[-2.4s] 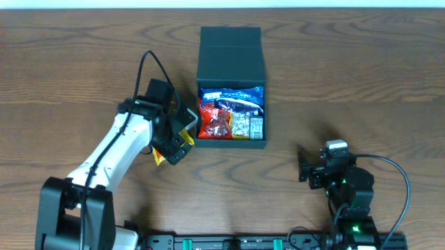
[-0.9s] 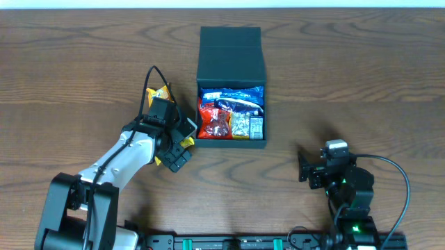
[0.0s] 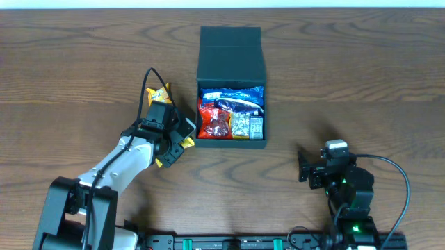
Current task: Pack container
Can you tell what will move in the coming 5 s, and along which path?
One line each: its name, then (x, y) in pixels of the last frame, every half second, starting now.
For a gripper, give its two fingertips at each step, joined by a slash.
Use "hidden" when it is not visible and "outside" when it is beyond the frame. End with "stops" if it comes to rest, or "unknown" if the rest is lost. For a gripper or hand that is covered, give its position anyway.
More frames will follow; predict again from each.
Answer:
long yellow-orange snack packet: (172, 147) (172, 147) (172, 146) (172, 144) (174, 139) (172, 136) (174, 126) (182, 121) (202, 118) (217, 118) (228, 119)
robot's left gripper: (167, 144)/(175, 152) (169, 145)/(173, 150) (168, 145)/(173, 148) (168, 144)/(173, 146) (172, 136)/(176, 137) (170, 135)/(174, 136) (170, 122)/(174, 123) (182, 120)/(185, 120) (199, 116)/(202, 116) (220, 116)/(224, 117) (228, 115)/(232, 115)

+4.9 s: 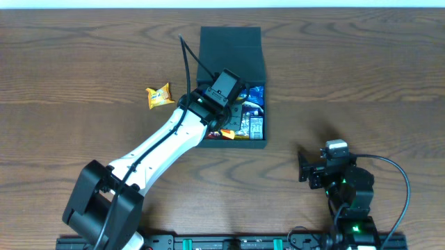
long yellow-orange snack packet: (228, 119) (227, 119) (221, 119) (216, 119) (211, 119) (210, 119) stops
robot's left gripper: (228, 115)/(232, 116) (225, 115)/(229, 116) (213, 116)/(217, 116) (202, 118)/(207, 117) (195, 120)/(213, 117) (196, 119)/(211, 117) (195, 114)/(207, 113) (201, 112)/(202, 112) (198, 112)/(202, 112) (199, 109)/(199, 109) (200, 106)/(201, 106)

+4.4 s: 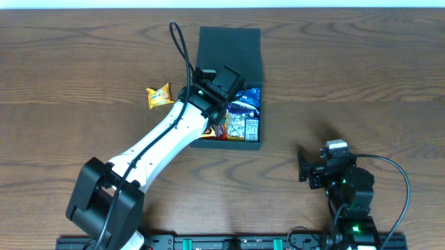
robot's left gripper: (200, 109)/(201, 109) (200, 105)/(201, 105) (201, 107)/(201, 107) (201, 111)/(201, 111) (203, 114)/(203, 114) (164, 102)/(165, 102) (140, 88)/(151, 83) (149, 103)/(165, 77) (163, 106)/(158, 80) (158, 113)/(151, 91) (153, 104)/(146, 80)

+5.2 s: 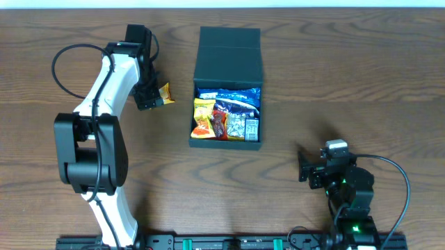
robot's left gripper: (154, 106)/(148, 82) (159, 108)/(154, 85) (160, 108)/(155, 86) (159, 104)/(158, 89) (161, 104)/(159, 89) (160, 107)/(159, 92) (159, 104)/(159, 95) (157, 103)/(159, 95) (152, 101)/(158, 96) (151, 100)/(158, 98) (150, 100)/(157, 100)

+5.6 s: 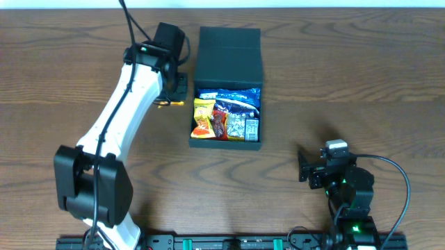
small yellow snack packet: (171, 96) (202, 109) (229, 119) (233, 124) (232, 128) (233, 127) (233, 126) (233, 126) (233, 126) (235, 126) (239, 125)
robot's left gripper: (166, 94)/(174, 95) (203, 107)/(211, 109) (223, 115)/(230, 118) (225, 124)/(232, 126) (227, 126)/(234, 127) (224, 126)/(236, 128) (218, 116)/(231, 118) (197, 107)/(207, 107) (173, 120)/(174, 120) (186, 127)/(187, 126) (197, 125)/(198, 125)

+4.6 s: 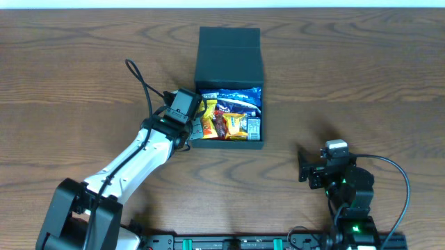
robot's left gripper: (189, 126)/(190, 126) (197, 125)/(197, 125) (174, 108)/(177, 107) (130, 114)/(167, 118) (121, 137)/(156, 142) (137, 138)/(167, 153) stops
robot's right gripper: (299, 153)/(333, 148) (299, 153)/(333, 148) (300, 153)/(333, 148) (300, 153)/(333, 148) (299, 153)/(333, 148) (300, 149)/(334, 144) (300, 138)/(333, 133) (309, 100)/(345, 99) (288, 68)/(317, 66) (294, 31)/(294, 31) (289, 37)/(289, 37)

